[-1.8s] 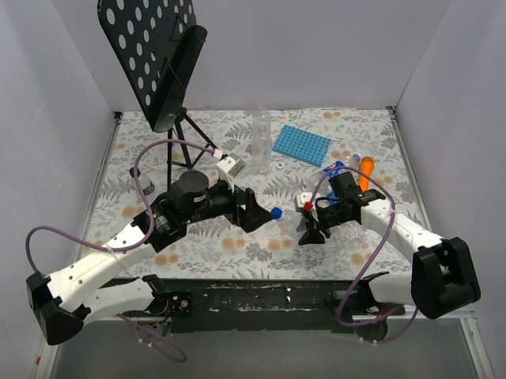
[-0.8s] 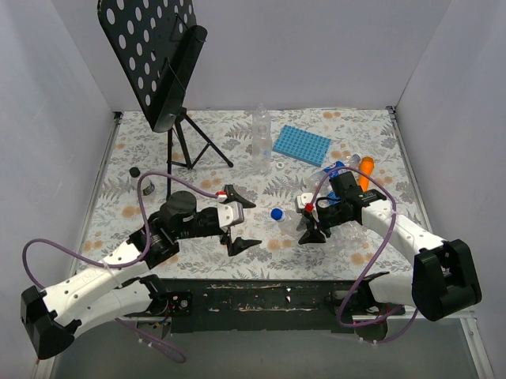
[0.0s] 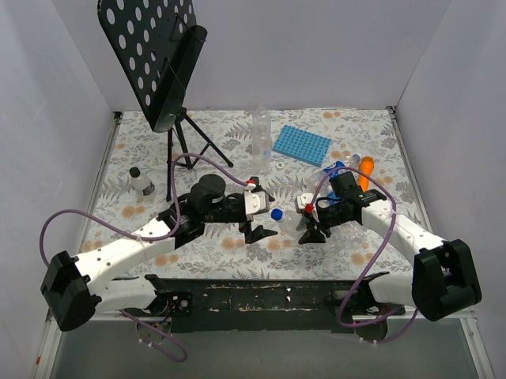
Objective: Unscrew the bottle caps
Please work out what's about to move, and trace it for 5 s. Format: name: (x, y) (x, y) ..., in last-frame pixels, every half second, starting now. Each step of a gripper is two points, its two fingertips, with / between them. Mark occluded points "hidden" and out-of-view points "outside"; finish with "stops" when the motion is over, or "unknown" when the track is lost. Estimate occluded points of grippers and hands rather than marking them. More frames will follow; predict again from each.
robot's left gripper: (275, 201)/(278, 233) (279, 213)/(280, 219) (276, 208)/(281, 212) (276, 209)/(283, 209) (265, 195)/(288, 197) (244, 197)/(261, 221) (250, 204)/(260, 236) (254, 204)/(263, 237) (257, 207)/(263, 241) (267, 207)/(271, 240) (277, 203)/(281, 226)

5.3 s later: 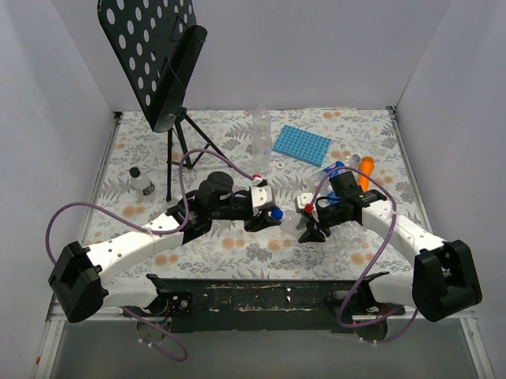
robot's left gripper: (280, 212)/(281, 222) (277, 211)/(282, 216) (275, 212)/(282, 211) (257, 199)/(283, 199) (238, 197)/(258, 215) (244, 203)/(258, 233) (254, 204)/(265, 235) (261, 203)/(270, 235) (270, 202)/(278, 232) (280, 211)/(281, 217) (276, 208)/(281, 209)

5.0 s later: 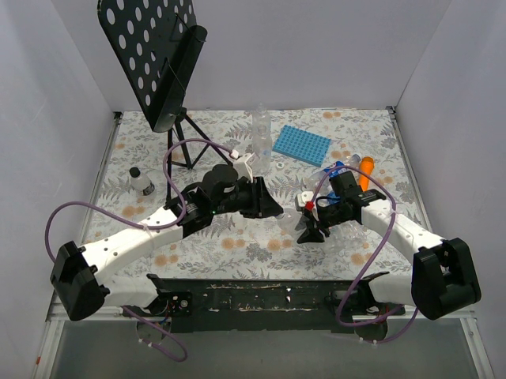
robot's left gripper: (276, 208)/(281, 208) (272, 210)/(280, 207) (254, 200)/(277, 199) (248, 203)/(263, 230) (260, 207)/(266, 240) (265, 206)/(269, 240) (265, 206)/(269, 240) (267, 206)/(270, 239) (268, 204)/(271, 238) (273, 203)/(276, 236) (279, 202)/(282, 226)

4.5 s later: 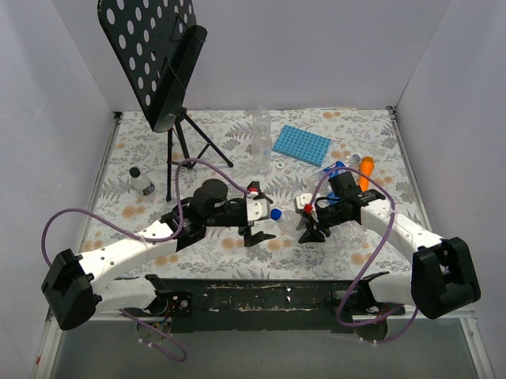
clear unlabelled plastic bottle: (302, 227) (302, 227) (302, 227) (301, 226) (302, 226) (302, 226) (302, 226) (302, 225) (305, 218) (308, 211) (311, 204)
robot's left gripper: (273, 203)/(276, 236) (279, 203)/(282, 225) (279, 213)/(281, 220) (276, 210)/(283, 210) (264, 194)/(270, 194) (245, 208)/(252, 209) (233, 200)/(240, 201) (231, 193)/(251, 195) (238, 192)/(262, 198) (248, 202)/(268, 208) (262, 198)/(277, 205)
robot's right gripper: (298, 241)/(296, 230) (298, 241)/(296, 230) (297, 241)/(295, 230) (296, 241)/(294, 230) (297, 241)/(295, 230) (297, 242)/(295, 231) (297, 241)/(296, 230) (297, 241)/(295, 230) (296, 241)/(295, 231) (299, 232)/(298, 222) (300, 219)/(301, 209)

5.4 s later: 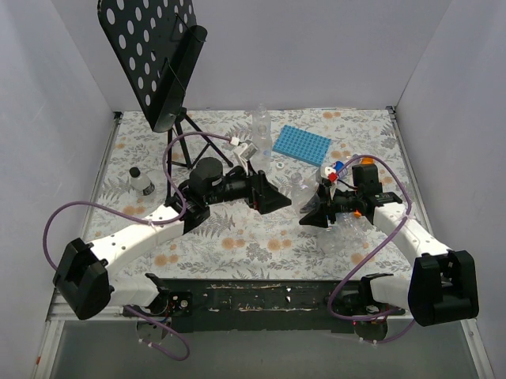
clear unlabelled plastic bottle: (309, 204) (309, 204) (309, 204) (301, 203) (273, 199) (260, 188) (253, 178) (256, 173) stops
robot's left gripper: (278, 190)/(292, 201) (293, 177)/(306, 185) (299, 180)/(304, 183) (293, 182)/(298, 186) (264, 174)/(270, 178) (250, 166)/(258, 169) (243, 155)/(251, 157) (247, 152)/(255, 154) (246, 153)/(253, 155) (242, 152)/(257, 155) (236, 152)/(261, 158)

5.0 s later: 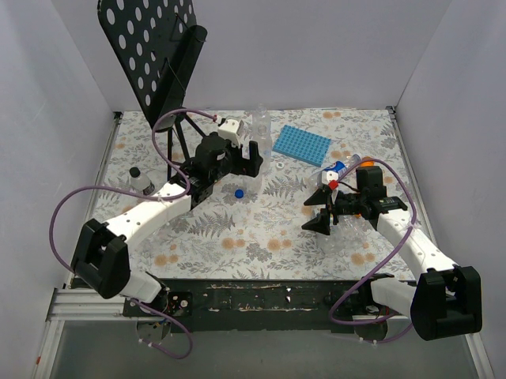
robot's left gripper: (236, 152)/(262, 159) (237, 166)/(260, 177) (233, 179)/(254, 194) (224, 188)/(245, 204) (217, 198)/(238, 215) (215, 201)/(237, 218) (214, 198)/(236, 216) stops
robot's right gripper: (301, 225)/(304, 203) (302, 226)/(304, 203) (303, 229)/(305, 206) (309, 226)/(312, 204) (315, 224)/(319, 202) (322, 231)/(328, 211) (325, 234)/(333, 214) (325, 232)/(334, 214) (333, 221)/(348, 206) (339, 222)/(353, 210) (339, 225)/(353, 215)

